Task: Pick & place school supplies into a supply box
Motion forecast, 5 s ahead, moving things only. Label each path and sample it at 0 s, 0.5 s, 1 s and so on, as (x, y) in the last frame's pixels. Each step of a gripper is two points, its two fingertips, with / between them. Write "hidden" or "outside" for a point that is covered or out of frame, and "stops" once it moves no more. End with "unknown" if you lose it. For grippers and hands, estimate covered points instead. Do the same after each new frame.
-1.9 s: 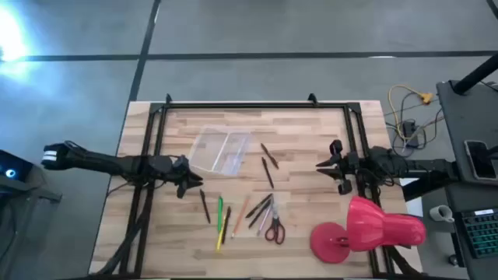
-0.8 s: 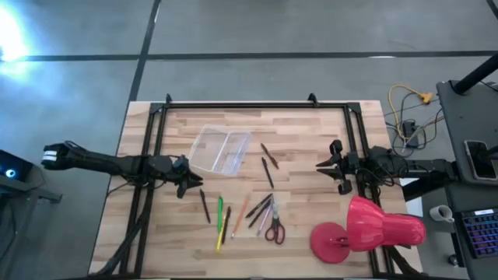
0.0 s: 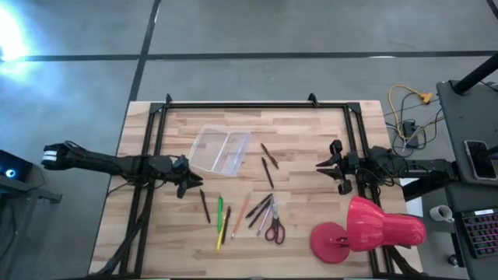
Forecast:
robot's left gripper: (203, 180)/(203, 184) (203, 180)/(203, 184) (203, 180)/(203, 184) (203, 180)/(203, 184) (203, 180)/(203, 184) (204, 178)/(204, 182) (208, 172)/(208, 173) (208, 170)/(208, 170) (208, 170)/(208, 170) (208, 170)/(208, 171) (206, 177)/(207, 178)
robot's right gripper: (316, 169)/(316, 167) (316, 169)/(316, 167) (316, 169)/(316, 167) (316, 169)/(316, 167) (316, 169)/(316, 166) (327, 152)/(326, 149) (349, 128)/(348, 127) (315, 136)/(314, 136) (291, 161)/(292, 162) (285, 193)/(288, 192) (274, 218)/(282, 216)

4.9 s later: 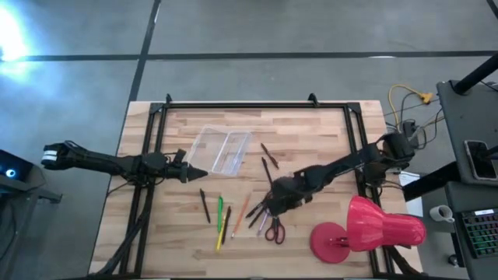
clear plastic supply box: (220, 150) (220, 150) (220, 150) (220, 150) (220, 150) (220, 150) (220, 150) (220, 150) (225, 154) (230, 157) (231, 159)
red-handled scissors: (275, 223) (275, 223) (276, 222) (278, 217) (275, 198) (258, 156) (231, 135) (228, 147) (239, 157) (245, 163) (246, 165)
robot's right gripper: (276, 214)/(284, 211) (273, 233)/(283, 231) (271, 230)/(280, 229) (281, 227)/(284, 226) (280, 209)/(282, 209) (248, 158)/(250, 158) (224, 143)/(226, 143) (221, 156)/(223, 157) (238, 169)/(241, 170) (244, 174)/(249, 175) (241, 167)/(247, 167)

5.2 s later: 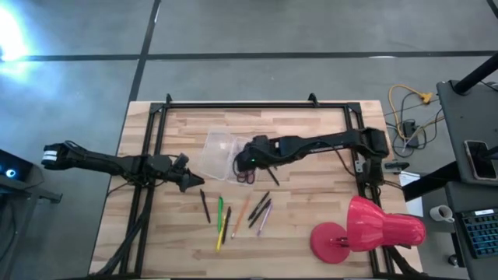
robot's left gripper: (204, 181)/(205, 182) (204, 179)/(205, 181) (204, 177)/(205, 179) (204, 177)/(205, 179) (204, 177)/(205, 179) (204, 177)/(205, 179) (202, 187)/(203, 189) (193, 198)/(192, 203) (205, 198)/(202, 203) (209, 204)/(206, 208) (204, 208)/(202, 209)
robot's right gripper: (250, 163)/(256, 162) (271, 167)/(278, 165) (271, 169)/(278, 166) (272, 164)/(278, 161) (276, 163)/(277, 163) (258, 157)/(258, 157) (243, 162)/(243, 162) (246, 160)/(246, 160) (255, 158)/(257, 155) (255, 160)/(260, 150) (261, 158)/(265, 148)

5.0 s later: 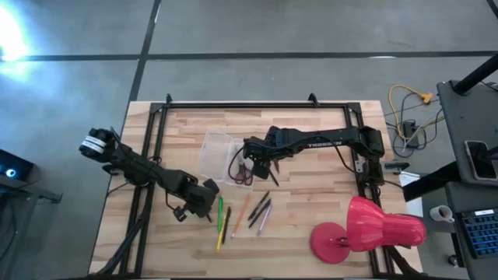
black pen: (202, 207) (205, 205) (225, 187) (245, 170) (254, 163) stops
dark red pen: (275, 159) (275, 159) (275, 159) (275, 159) (275, 158) (276, 158) (275, 151) (264, 148) (245, 161) (244, 164) (244, 165)
robot's left gripper: (203, 209)/(202, 210) (209, 207)/(208, 208) (242, 170)/(243, 170) (242, 157)/(244, 157) (238, 155)/(242, 156) (226, 149)/(230, 151) (219, 163)/(223, 164) (215, 191)/(219, 192) (216, 209)/(220, 209) (216, 212)/(220, 213) (218, 212)/(223, 213)
robot's right gripper: (262, 158)/(266, 148) (269, 148)/(272, 140) (280, 142)/(284, 137) (289, 150)/(293, 145) (276, 160)/(281, 157) (275, 162)/(278, 159) (284, 155)/(284, 155) (263, 151)/(264, 151) (246, 164)/(248, 163) (245, 168)/(248, 166) (258, 171)/(261, 168)

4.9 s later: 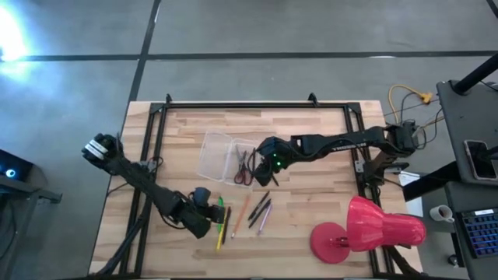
green highlighter: (219, 214) (219, 214) (218, 214) hidden hidden (203, 211) hidden (208, 220) (222, 200) (237, 176) (248, 164)
robot's left gripper: (218, 212)/(222, 213) (217, 210)/(222, 211) (215, 212)/(215, 212) (221, 204)/(221, 204) (211, 215)/(211, 215) (206, 214)/(208, 217) (201, 207)/(205, 214) (208, 223)/(208, 224) (220, 209)/(220, 210) (236, 162)/(237, 162) (238, 171)/(243, 173)
robot's right gripper: (255, 172)/(258, 169) (261, 170)/(264, 168) (262, 169)/(265, 166) (263, 165)/(265, 162) (264, 164)/(266, 161) (264, 164)/(266, 162) (264, 164)/(266, 162) (265, 164)/(266, 162) (260, 160)/(262, 157) (260, 157)/(262, 154) (266, 158)/(268, 155)

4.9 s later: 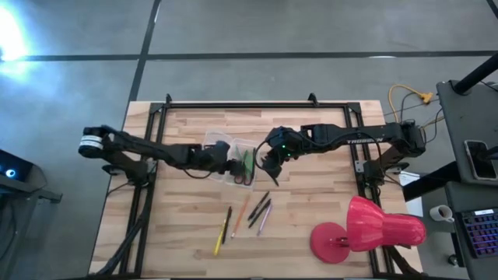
black pen: (270, 172) (270, 172) hidden hidden hidden hidden (234, 160) (227, 164) stops
robot's left gripper: (238, 166)/(243, 167) (237, 178)/(241, 180) (237, 179)/(242, 180) (236, 181)/(240, 183) (233, 182)/(237, 185) (227, 184)/(232, 186) (222, 182)/(226, 185) (217, 197)/(220, 201) (220, 204)/(224, 207) (220, 216)/(224, 220) (218, 231)/(223, 236)
robot's right gripper: (266, 157)/(268, 155) (265, 168)/(266, 166) (277, 176)/(279, 174) (268, 182)/(272, 177) (271, 183)/(274, 180) (269, 166)/(269, 166) (238, 169)/(241, 168) (243, 174)/(247, 170) (250, 182)/(252, 177) stops

